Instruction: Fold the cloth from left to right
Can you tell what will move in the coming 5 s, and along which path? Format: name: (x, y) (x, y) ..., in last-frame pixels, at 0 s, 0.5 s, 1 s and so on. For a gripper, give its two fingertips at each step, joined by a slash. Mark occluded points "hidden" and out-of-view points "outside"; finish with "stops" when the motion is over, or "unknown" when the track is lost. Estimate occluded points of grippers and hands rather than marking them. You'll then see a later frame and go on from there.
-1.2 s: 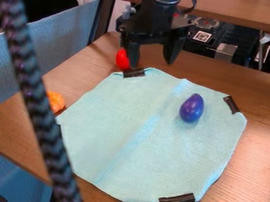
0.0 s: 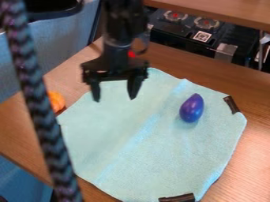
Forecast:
light blue cloth: (150, 135) (150, 135) (150, 135) (150, 135) (150, 135) (149, 135) (146, 135) (146, 135) (143, 135) (159, 136) (169, 132)
purple toy eggplant: (192, 108) (192, 108) (192, 108) (192, 108) (192, 108) (190, 109) (189, 109) (189, 109) (186, 109) (186, 109) hidden
black robot gripper: (97, 102)/(132, 100) (63, 105)/(101, 100) (42, 136)/(77, 127) (39, 139)/(66, 133) (36, 142)/(55, 138) (31, 145)/(53, 140) (24, 146)/(57, 140) (42, 143)/(49, 142) (43, 136)/(48, 135) (97, 101)/(102, 101) (143, 94)/(148, 94)

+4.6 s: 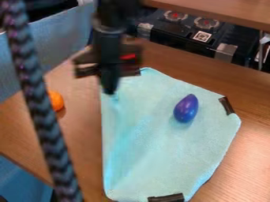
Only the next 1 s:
light blue cloth: (162, 136) (171, 131) (180, 127)
black robot gripper: (108, 94)/(112, 94) (152, 94)/(156, 94) (196, 93)/(200, 94)

